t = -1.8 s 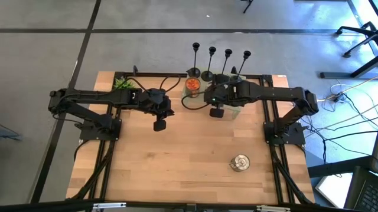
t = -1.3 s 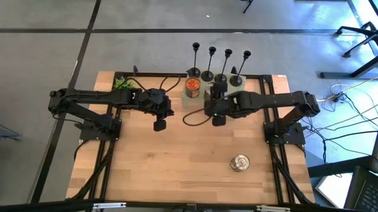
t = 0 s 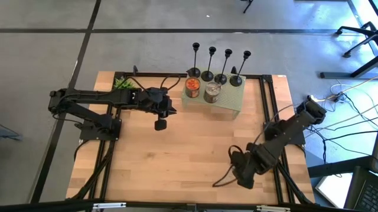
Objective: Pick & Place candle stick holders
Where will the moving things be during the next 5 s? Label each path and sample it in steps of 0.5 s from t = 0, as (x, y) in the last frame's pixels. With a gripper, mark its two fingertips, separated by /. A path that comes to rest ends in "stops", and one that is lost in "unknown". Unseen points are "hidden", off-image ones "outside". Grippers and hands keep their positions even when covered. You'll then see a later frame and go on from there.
glass jar candle: hidden (239, 163) (237, 162) (233, 159) hidden hidden (230, 156) (230, 156) (230, 156) (230, 156) hidden
robot's right gripper: (243, 172)/(245, 165) (245, 175)/(246, 168) (241, 172)/(241, 167) (229, 163)/(229, 162) (226, 162)/(226, 161) (223, 162)/(223, 161) (220, 157)/(221, 156) (219, 154)/(220, 153) (219, 152)/(219, 151) (219, 153)/(219, 152) (224, 168)/(227, 163)

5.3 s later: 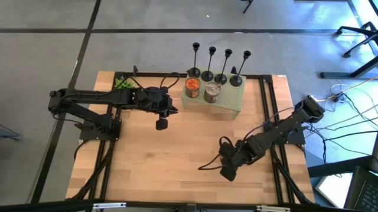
robot's right gripper: (227, 167)/(229, 162) (229, 168)/(232, 163) (229, 167)/(230, 162) (228, 164)/(229, 164) (234, 160)/(234, 160) (233, 141)/(233, 141) (229, 117)/(229, 117) (230, 107)/(230, 107) (232, 101)/(232, 101) stops

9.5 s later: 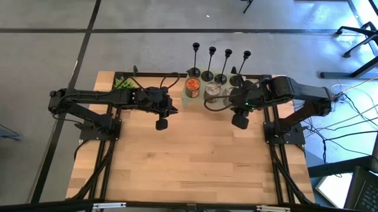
robot's left gripper: (178, 111)/(178, 112) (178, 111)/(178, 112) (166, 103)/(166, 105) (135, 96)/(135, 97) (132, 98)/(132, 100) (138, 101)/(139, 102) (144, 102)/(145, 104) (148, 106)/(149, 107) stops
robot's right gripper: (232, 110)/(233, 106) (220, 107)/(220, 103) (224, 109)/(224, 105) (233, 112)/(233, 108) (243, 114)/(243, 110) (245, 117)/(245, 113) (239, 120)/(239, 116) (237, 119)/(237, 116) (236, 120)/(236, 117) stops

